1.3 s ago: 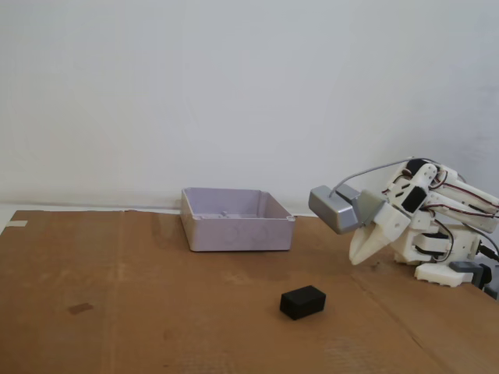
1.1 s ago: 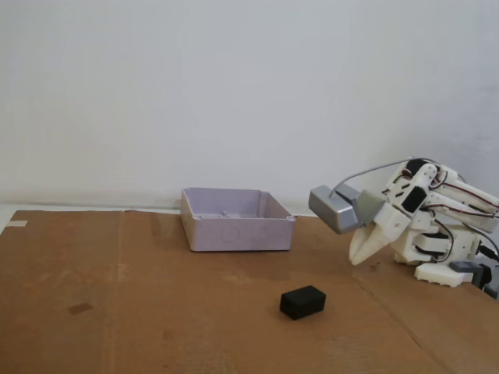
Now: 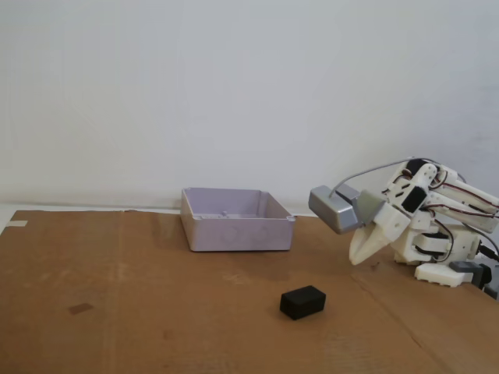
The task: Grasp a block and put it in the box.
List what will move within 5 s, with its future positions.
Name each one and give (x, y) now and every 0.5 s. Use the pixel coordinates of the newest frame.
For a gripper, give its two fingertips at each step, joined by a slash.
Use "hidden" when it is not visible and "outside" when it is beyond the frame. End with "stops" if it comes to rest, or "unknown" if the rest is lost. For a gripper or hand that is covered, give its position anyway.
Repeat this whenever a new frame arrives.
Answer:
gripper: (349, 261)/(349, 261) (349, 261)/(349, 261) (349, 261)/(349, 261) (349, 259)/(349, 259) (344, 251)/(344, 251) (326, 234)/(326, 234) (320, 229)/(320, 229) (318, 231)/(318, 231) (319, 244)/(319, 244) (306, 243)/(306, 243) (300, 264)/(300, 264)

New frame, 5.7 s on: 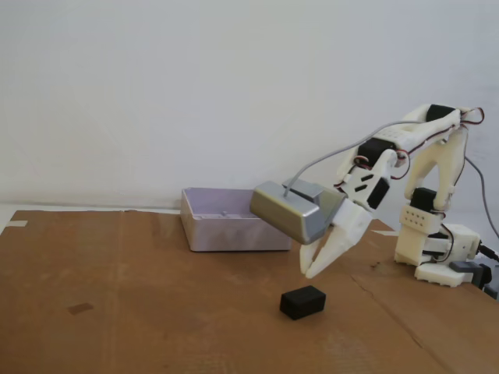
gripper: (300, 272)/(300, 272) (300, 274)/(293, 268) (308, 276)/(276, 249) (317, 293)/(284, 271) (314, 304)/(280, 285) (314, 314)/(278, 299) (314, 318)/(277, 305) (308, 318)/(270, 303) (304, 315)/(265, 300) (302, 319)/(277, 309) (299, 317)/(287, 312)

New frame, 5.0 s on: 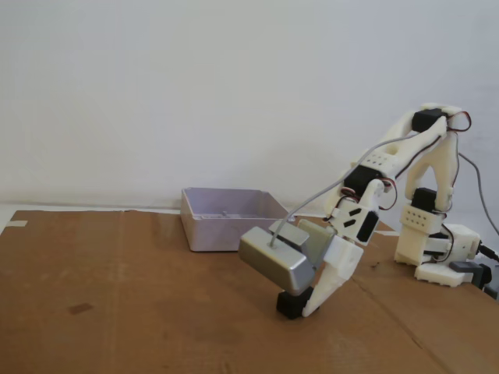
black block: (298, 302) (298, 302) (296, 297) (280, 264) (265, 223) (260, 205) (254, 187) (250, 183) (247, 198) (244, 213) (243, 218)
gripper: (299, 317)/(287, 312) (299, 317)/(287, 312) (293, 308)/(281, 303) (275, 273)/(264, 264) (258, 228)/(248, 215) (243, 197)/(234, 184) (240, 183)/(233, 170) (241, 187)/(234, 175) (232, 202)/(224, 192) (234, 217)/(226, 207) (235, 226)/(227, 217)

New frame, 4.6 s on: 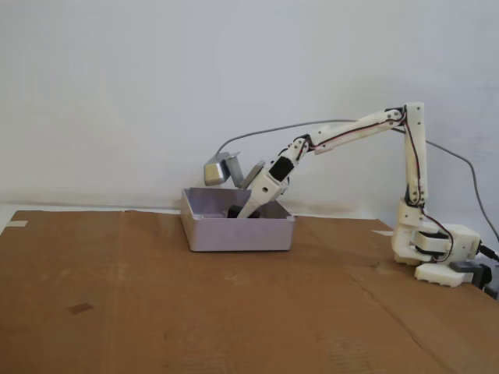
gripper: (235, 220)/(226, 210) (235, 226)/(227, 217) (235, 226)/(226, 217) (236, 225)/(213, 201) (233, 225)/(210, 201) (225, 197)/(205, 168) (221, 172)/(205, 139) (217, 177)/(202, 147) (220, 161)/(220, 160) (221, 164)/(221, 164) (222, 167)/(222, 167)

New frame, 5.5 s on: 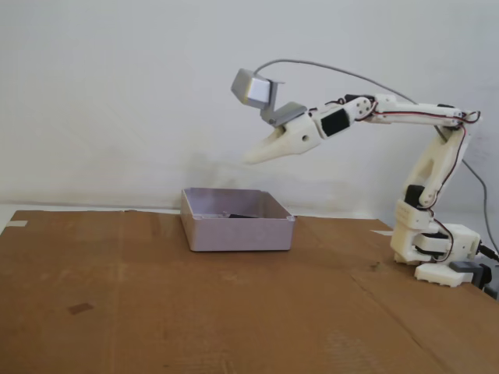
gripper: (244, 157)/(244, 157) (258, 154)/(258, 154) (263, 154)/(263, 154) (267, 160)/(267, 160) (287, 177)/(287, 177) (300, 191)/(300, 191) (308, 208)/(308, 208) (313, 228)/(313, 228) (312, 222)/(312, 222) (319, 232)/(319, 232) (336, 253)/(336, 253)

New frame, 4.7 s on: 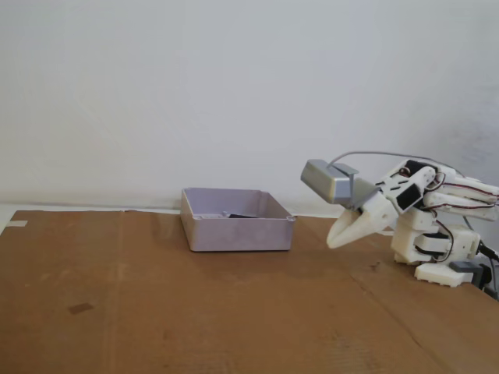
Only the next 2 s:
gripper: (326, 243)/(326, 243) (342, 257)/(342, 257) (354, 265)/(354, 265) stops

